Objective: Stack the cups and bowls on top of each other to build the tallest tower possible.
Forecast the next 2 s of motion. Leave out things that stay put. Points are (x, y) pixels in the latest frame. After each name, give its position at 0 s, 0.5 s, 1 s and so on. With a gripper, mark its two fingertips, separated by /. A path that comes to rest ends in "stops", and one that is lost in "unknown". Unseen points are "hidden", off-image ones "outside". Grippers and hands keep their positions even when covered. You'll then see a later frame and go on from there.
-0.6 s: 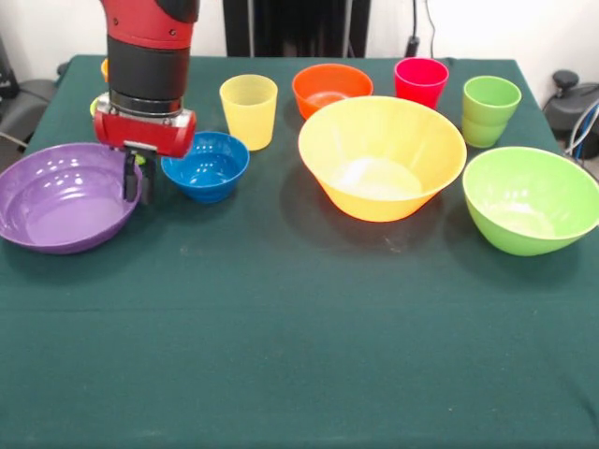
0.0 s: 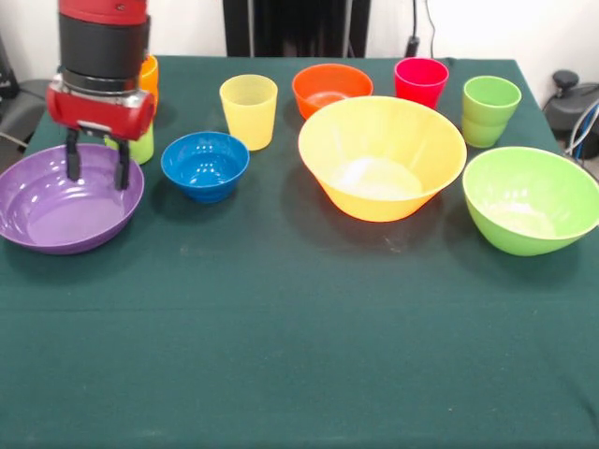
robot gripper: (74, 180)/(121, 189) (50, 171)/(97, 182) (60, 166)/(109, 176) (104, 144)/(154, 153) (135, 127)/(185, 136)

